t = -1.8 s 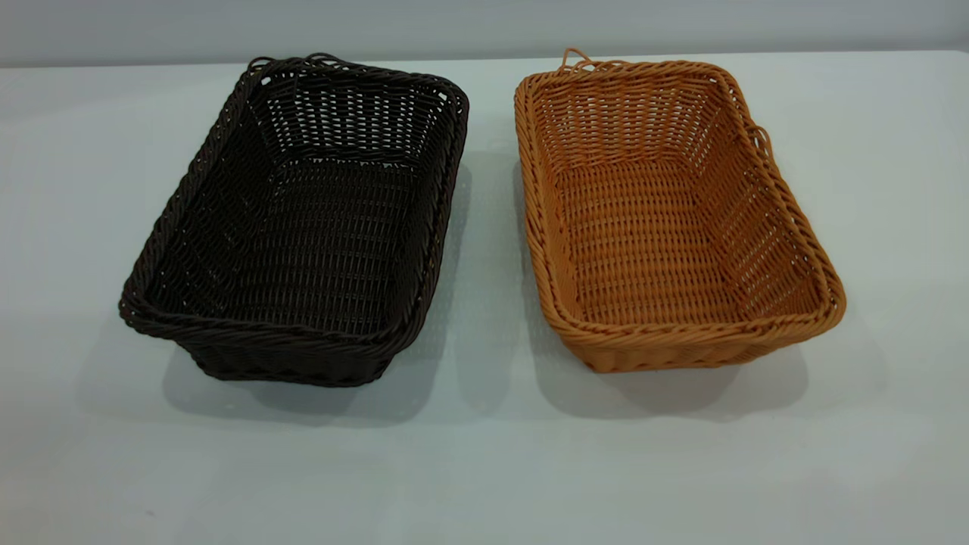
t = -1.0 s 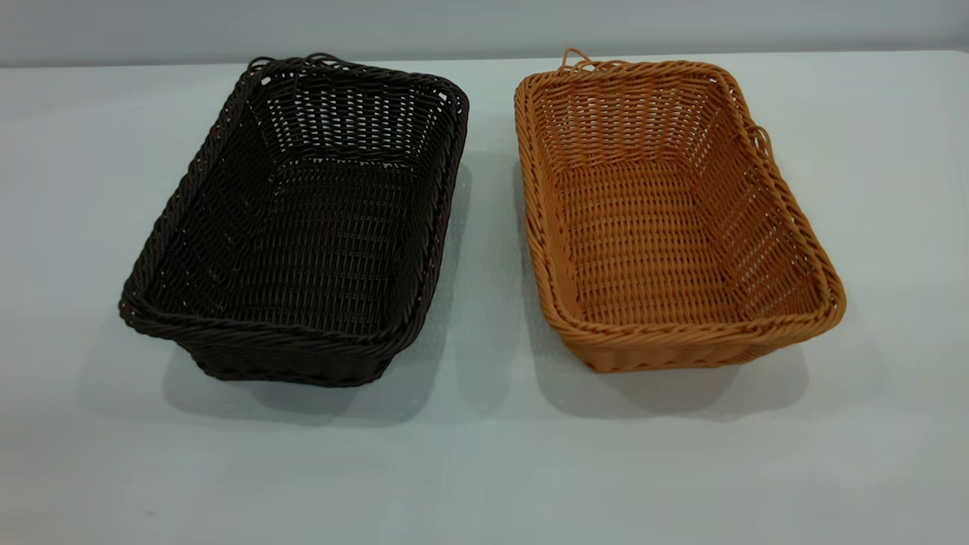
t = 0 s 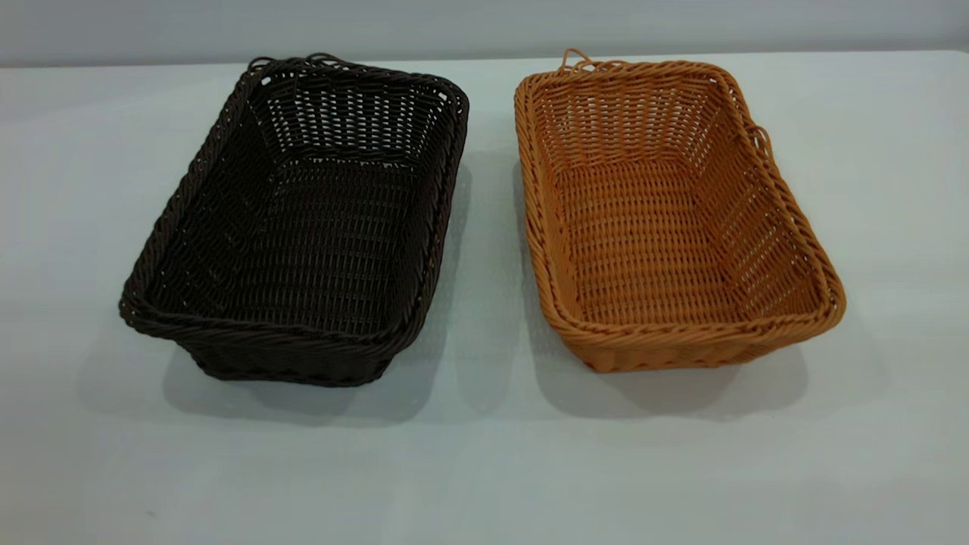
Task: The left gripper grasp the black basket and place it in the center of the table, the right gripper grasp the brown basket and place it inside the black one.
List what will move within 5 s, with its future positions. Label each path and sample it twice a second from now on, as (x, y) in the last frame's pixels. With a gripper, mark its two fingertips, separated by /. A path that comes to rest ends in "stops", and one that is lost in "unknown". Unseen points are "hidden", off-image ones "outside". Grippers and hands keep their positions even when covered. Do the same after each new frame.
robot's left gripper: outside outside outside outside outside outside (367, 41)/(389, 67) (382, 40)/(406, 61) (374, 61)/(416, 69) (407, 110)/(459, 124) (392, 166)/(445, 180)
robot's right gripper: outside outside (664, 266)/(743, 331) (566, 302)/(617, 384) (578, 276)/(611, 354) (585, 278)/(616, 351) (579, 278)/(612, 351) (574, 277)/(607, 351) (602, 252)/(633, 325) (608, 253)/(639, 325) (611, 254)/(644, 325)

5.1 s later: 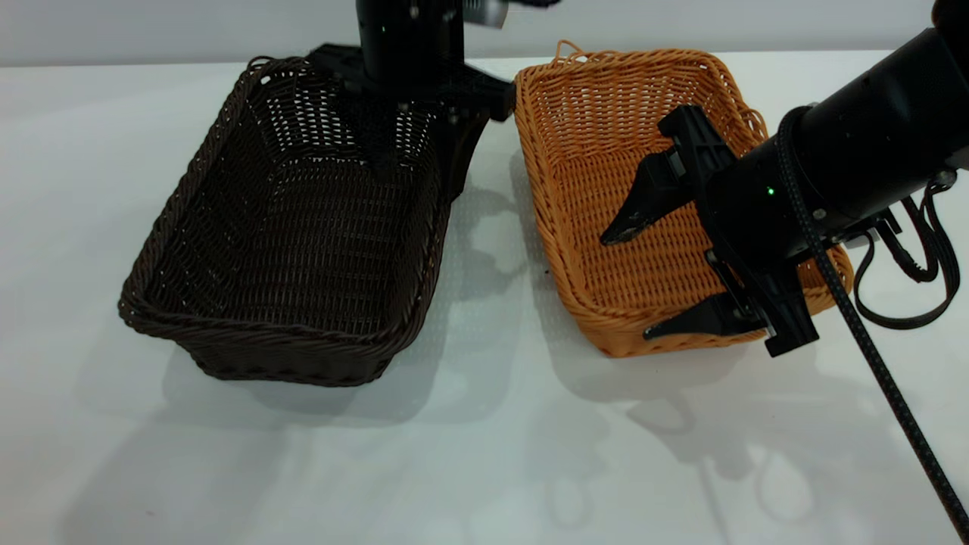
black wicker basket: (304, 224) (302, 222) (301, 221) (298, 204) (297, 192) (300, 189) (307, 188) (317, 189) (327, 190) (375, 191) (467, 196)
brown wicker basket: (671, 201) (671, 201) (671, 201) (666, 180) (666, 177) (666, 176) (675, 143) (691, 85) (707, 28) (727, 0) hidden
robot's left gripper: (392, 178)/(445, 193) (415, 229)/(460, 243) (416, 242)/(452, 254) (405, 241)/(418, 247) (392, 236)/(402, 241) (395, 225)/(405, 230) (397, 225)/(406, 230) (400, 225)/(410, 230) (401, 227)/(408, 232) (458, 246)/(464, 250) (503, 272)/(506, 277)
robot's right gripper: (611, 254)/(644, 325) (611, 254)/(645, 325) (613, 256)/(644, 322) (647, 286)/(653, 297) (653, 290)/(655, 293) (649, 270)/(674, 314) (706, 271)/(733, 323) (684, 307)/(690, 320) (742, 181)/(746, 188) outside outside

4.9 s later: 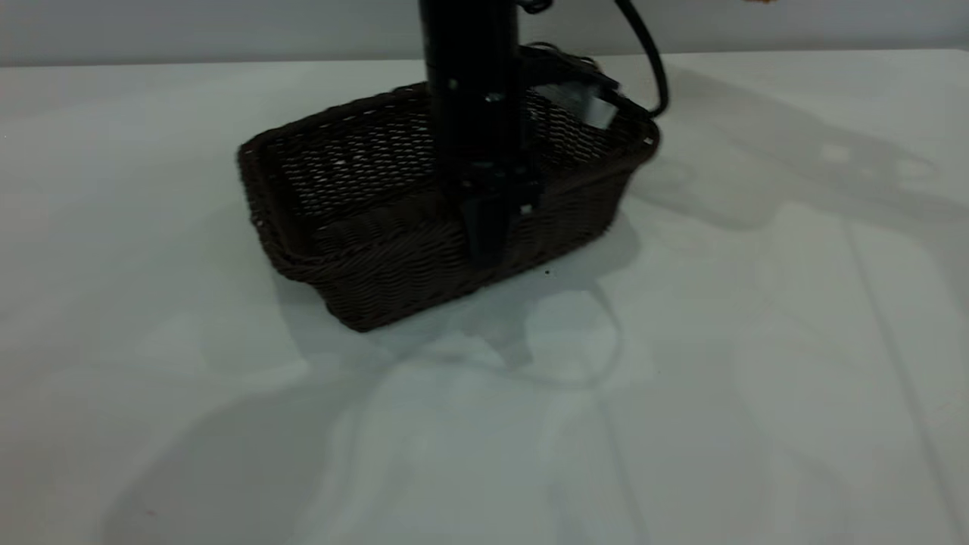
black wicker basket: (445, 191) (533, 211) (534, 214) (534, 217) (531, 218) (531, 218) (524, 223) (523, 222) (514, 221) (505, 220) (503, 220)
brown wicker basket: hidden hidden hidden hidden hidden (553, 0) (481, 142) (488, 147) (498, 158) (508, 169) (510, 171)
robot's left gripper: (485, 261)/(489, 266) (535, 294)/(537, 301) (523, 288)/(525, 295) (534, 286)/(543, 311) (564, 110)/(597, 149) outside outside outside outside outside outside
robot's right gripper: outside outside outside outside outside outside (663, 130)/(668, 132) (674, 145)/(680, 147) (687, 151)/(702, 156) (640, 151)/(704, 169) outside

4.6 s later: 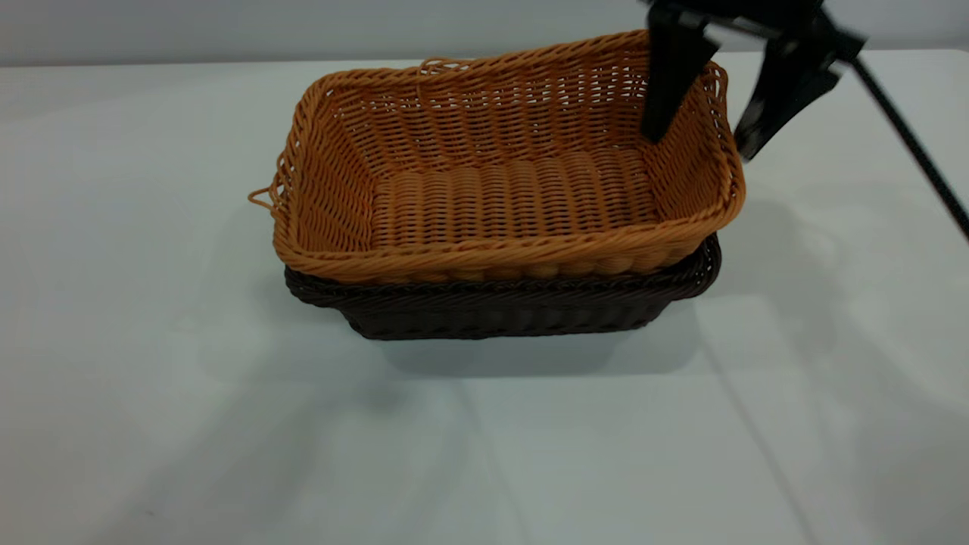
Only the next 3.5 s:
robot's right gripper: (657, 132)/(723, 147) outside outside outside outside outside outside outside

